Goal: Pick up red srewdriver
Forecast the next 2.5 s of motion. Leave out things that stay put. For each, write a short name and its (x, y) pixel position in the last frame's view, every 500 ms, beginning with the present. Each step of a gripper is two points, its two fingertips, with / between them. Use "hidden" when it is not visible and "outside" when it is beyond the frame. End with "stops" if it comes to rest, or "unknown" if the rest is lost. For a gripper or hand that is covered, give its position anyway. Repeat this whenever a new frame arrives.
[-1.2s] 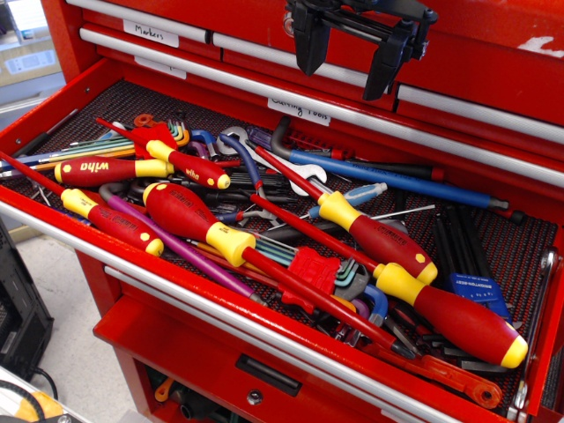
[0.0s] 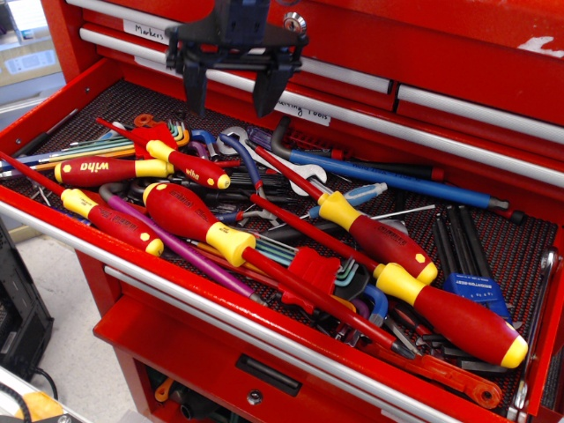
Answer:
large red and yellow screwdriver: (244, 252) (244, 252) (244, 252) (247, 256) (250, 261) (252, 264)
black robot gripper: (196, 115)/(262, 116) (186, 148)/(244, 139) (175, 182)/(226, 162) (178, 181)/(223, 162) (181, 179)/(220, 162) (183, 178)/(218, 161)

